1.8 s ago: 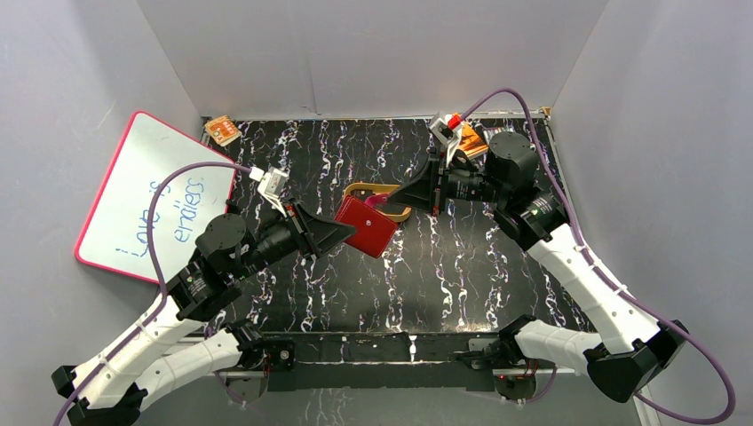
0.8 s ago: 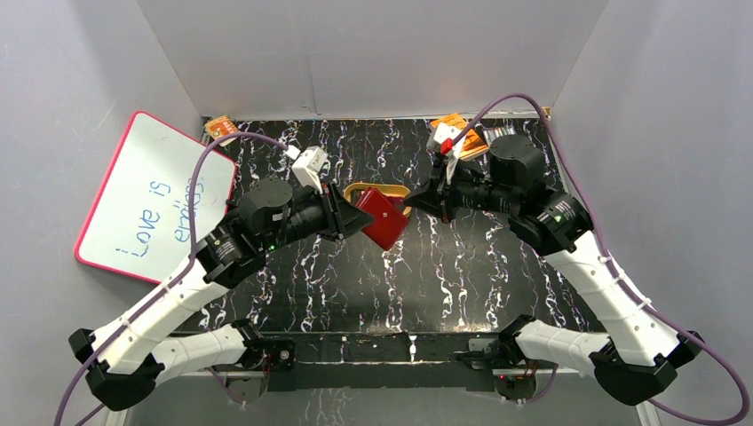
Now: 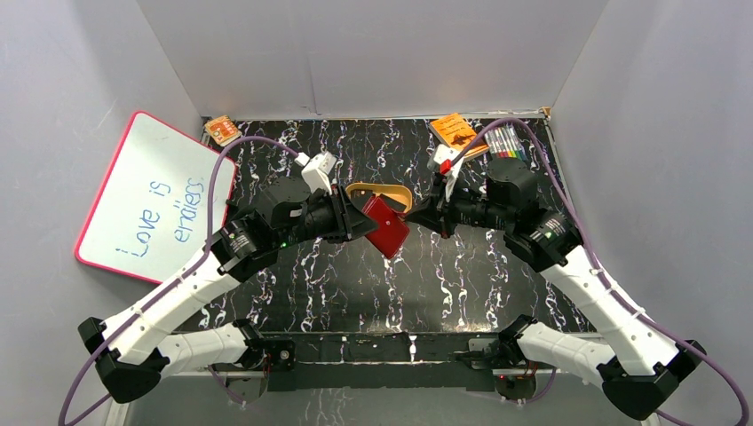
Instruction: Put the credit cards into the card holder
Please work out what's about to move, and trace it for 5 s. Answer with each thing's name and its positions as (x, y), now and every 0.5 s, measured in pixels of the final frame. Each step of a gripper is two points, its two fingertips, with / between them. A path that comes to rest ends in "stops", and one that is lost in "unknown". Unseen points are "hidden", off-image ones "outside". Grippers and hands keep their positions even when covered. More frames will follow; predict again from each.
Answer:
robot's right gripper: (404, 215)/(404, 215) (398, 217)/(398, 217) (390, 221)/(390, 221) (387, 219)/(387, 219) (386, 222)/(386, 222) (384, 224)/(384, 224) (383, 227)/(383, 227) stops

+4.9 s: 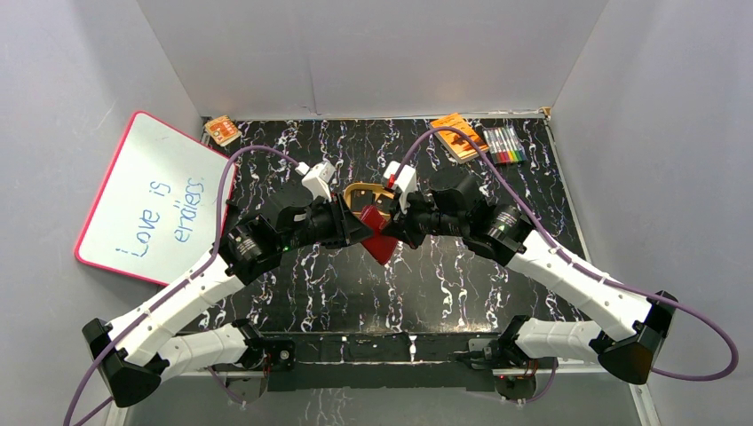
red card holder: (376, 235) (376, 236) (374, 238) (371, 231) (353, 251) (359, 264) (355, 262) (359, 246) (362, 232) stops
robot's left gripper: (369, 232)/(374, 231) (369, 233)/(373, 232) (367, 234)/(372, 233) (362, 228)/(366, 228) (341, 251)/(343, 255) (349, 260)/(349, 265) (346, 258)/(346, 263) (344, 240)/(347, 263) (357, 230)/(362, 251) (364, 236)/(365, 251) (366, 238)/(366, 248)
robot's right gripper: (381, 232)/(381, 232) (379, 233)/(379, 233) (376, 236)/(376, 236) (371, 246)/(379, 227) (380, 248)/(391, 224) (377, 267)/(377, 239) (369, 268)/(369, 256) (369, 260)/(369, 256) (372, 242)/(373, 238) stops

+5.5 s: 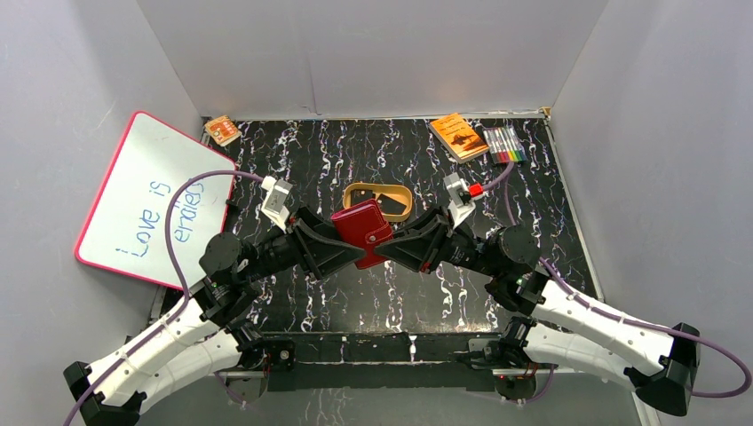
red card holder: (365, 234) (365, 235) (366, 236) (364, 237) (357, 239) (360, 247) (364, 248) (366, 247) (372, 247) (377, 247) (382, 247)
robot's left gripper: (366, 238)/(366, 249) (366, 240)/(366, 247) (367, 242)/(367, 246) (364, 242)/(365, 246) (355, 248)/(359, 250) (359, 252)/(362, 254) (363, 253)/(366, 255) (364, 253)/(366, 255) (347, 247)/(352, 248) (375, 260)/(380, 259) (380, 252)/(384, 249)
robot's right gripper: (374, 244)/(374, 240) (374, 245)/(374, 241) (375, 246)/(375, 242) (375, 267)/(377, 242) (412, 257)/(423, 236) (375, 254)/(393, 238) (371, 248)/(390, 235) (370, 246)/(389, 236) (408, 229)/(432, 220) (423, 237)/(456, 239) (424, 235)/(455, 240)

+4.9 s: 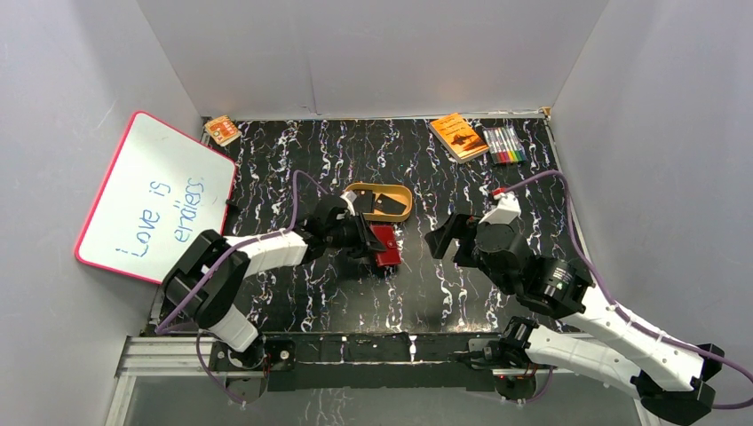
robot's left gripper: (382, 251)/(386, 249) (374, 259)/(381, 255) (364, 265)/(378, 258) (360, 264)/(376, 256) (347, 265)/(373, 254) (341, 268)/(368, 257) (323, 254)/(354, 246) (325, 261)/(354, 252) (347, 270)/(374, 262) (362, 264)/(386, 257) (366, 259)/(390, 253)
robot's right gripper: (427, 235)/(459, 240) (418, 236)/(449, 240) (417, 236)/(447, 240) (417, 236)/(447, 240) (417, 236)/(447, 240) (416, 237)/(446, 241) (405, 228)/(438, 230) (404, 229)/(437, 232) (405, 237)/(439, 239) stops

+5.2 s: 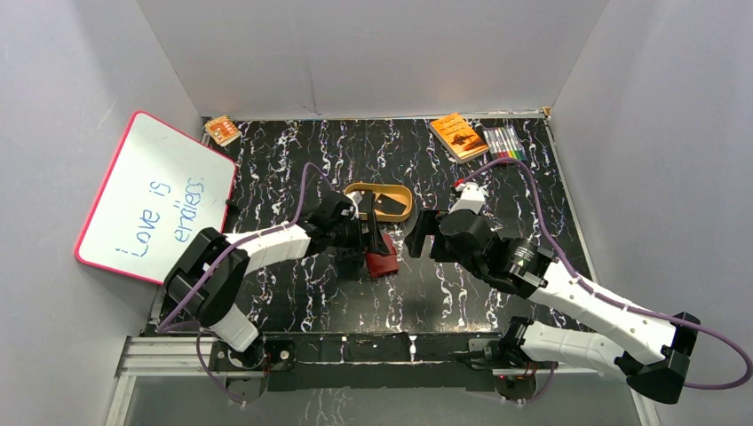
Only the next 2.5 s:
robot's left gripper: (364, 258)/(388, 252) (306, 193)/(343, 184) (255, 145)/(298, 135) (242, 124)/(287, 113) (237, 118)/(284, 107) (230, 119)/(277, 109)
robot's right gripper: (407, 238)/(440, 240) (414, 215)/(451, 215) (438, 95)/(487, 94) (431, 96)/(483, 90) (442, 117)/(490, 107) (433, 115)/(480, 108)

